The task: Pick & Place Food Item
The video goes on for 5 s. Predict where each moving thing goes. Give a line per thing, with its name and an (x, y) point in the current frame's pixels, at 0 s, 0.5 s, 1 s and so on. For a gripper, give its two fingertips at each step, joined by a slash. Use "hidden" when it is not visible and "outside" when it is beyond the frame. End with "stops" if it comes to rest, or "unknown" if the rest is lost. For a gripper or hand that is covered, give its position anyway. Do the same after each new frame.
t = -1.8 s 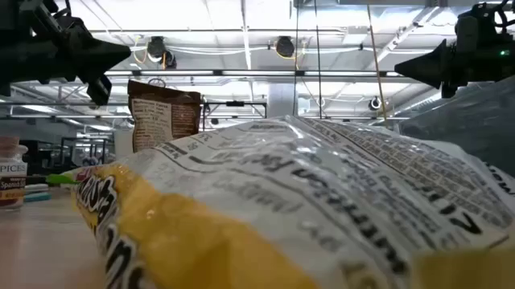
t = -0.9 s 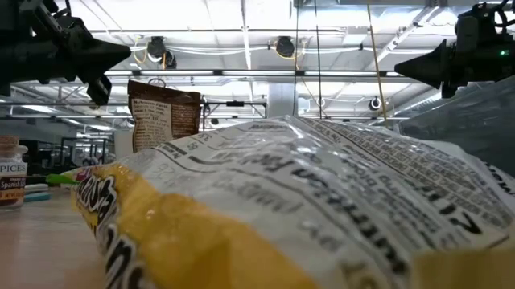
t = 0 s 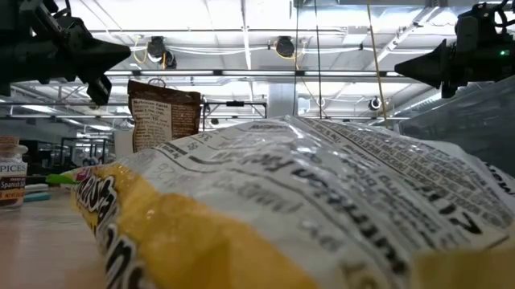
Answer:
robot's left gripper: (132, 51)/(131, 49) (132, 51)/(131, 49) (132, 51)/(131, 49) (136, 47)/(135, 45) (127, 25)/(126, 23) outside outside (187, 6)/outside (168, 31)/(175, 18) (146, 50)/(157, 45) (154, 102)/(164, 96)
robot's right gripper: (392, 84)/(392, 84) (392, 82)/(392, 82) (400, 14)/(400, 14) outside (291, 8)/(291, 8) (286, 5)/(287, 7) outside outside/(274, 10) (293, 15)/(290, 42) (291, 23)/(290, 47) (292, 28)/(293, 52)

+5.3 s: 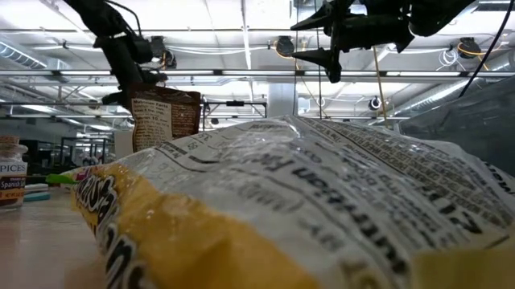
robot's left gripper: (146, 122)/(156, 118) (139, 140)/(148, 138) (135, 156)/(145, 153) (137, 155)/(148, 152) (137, 155)/(149, 154) (130, 165)/(143, 165) (132, 168)/(145, 169) (132, 171)/(145, 172) (130, 175)/(142, 176) (133, 174)/(134, 174) (132, 143)/(132, 143)
robot's right gripper: (291, 29)/(292, 53) (291, 25)/(291, 50) (291, 25)/(291, 49) (291, 25)/(291, 49) (291, 25)/(291, 49) (291, 23)/(291, 48) stops

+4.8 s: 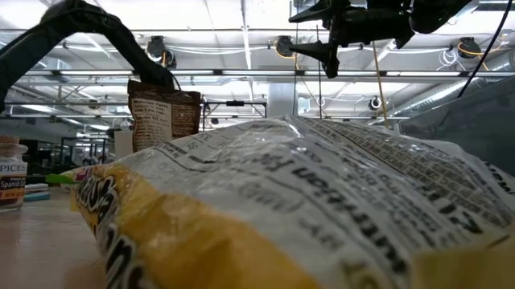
small colorful snack packet: hidden (134, 128) (177, 87) (218, 56) (237, 57) (247, 56) (247, 54) (246, 55) (247, 55) (257, 45) (273, 28)
robot's left gripper: (130, 161)/(130, 162) (138, 111)/(138, 111) (183, 59)/(183, 59) (223, 27)/(223, 27) (243, 34)/(243, 34) (244, 33)/(244, 33) (245, 30)/(245, 30) (245, 30)/(245, 30) (245, 30)/(246, 30) (249, 16)/(251, 10) (249, 3)/outside
robot's right gripper: (289, 21)/(289, 46) (289, 19)/(289, 44) outside/(286, 23) outside/(283, 7) (261, 6)/(267, 25) (263, 19)/(271, 33) (264, 23)/(271, 33) (266, 28)/(270, 33) (268, 31)/(268, 31) (274, 25)/(274, 25) outside

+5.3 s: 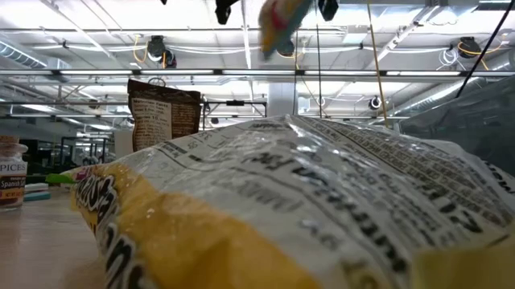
small colorful snack packet: (282, 18) (276, 6) (274, 2) (290, 1) (301, 1) (292, 2) (289, 5) (304, 6) (316, 6) hidden hidden
robot's left gripper: outside outside outside outside outside outside (257, 17)/(258, 6) (275, 11)/outside (280, 4)/outside outside outside

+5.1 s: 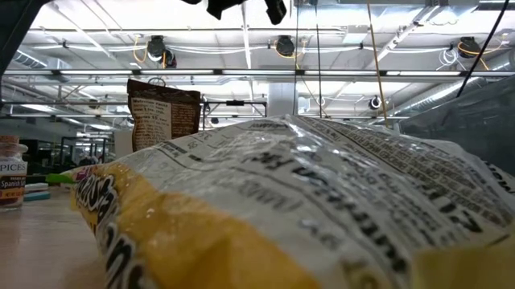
robot's left gripper: outside outside outside outside outside outside outside outside (248, 20)/(248, 20) (226, 27)/(227, 24) (208, 24)/(209, 22)
robot's right gripper: outside outside outside outside outside outside outside outside outside (314, 43)/(307, 45) (343, 40)/(333, 46)

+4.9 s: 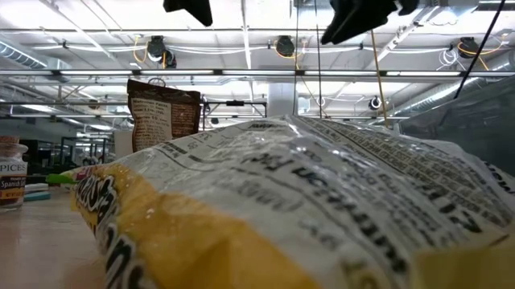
small colorful snack packet: hidden hidden hidden hidden hidden hidden (339, 101) (306, 62) (301, 45) (308, 33) (310, 28)
robot's left gripper: (211, 25)/(212, 24) (208, 16)/(209, 13) (236, 25)/(237, 22) (256, 17)/(257, 14) (256, 20)/(257, 17) (256, 21)/(257, 18) (263, 18)/(263, 16) outside (279, 4)/outside (279, 6)/outside (271, 18)/(271, 9)
robot's right gripper: (332, 40)/(323, 42) (372, 81)/(372, 95) (375, 130)/(385, 142) (373, 145)/(383, 156) (367, 164)/(376, 172) (361, 156)/(361, 156) (330, 62)/(330, 62) (315, 19)/(315, 19) (301, 4)/(301, 4) outside outside

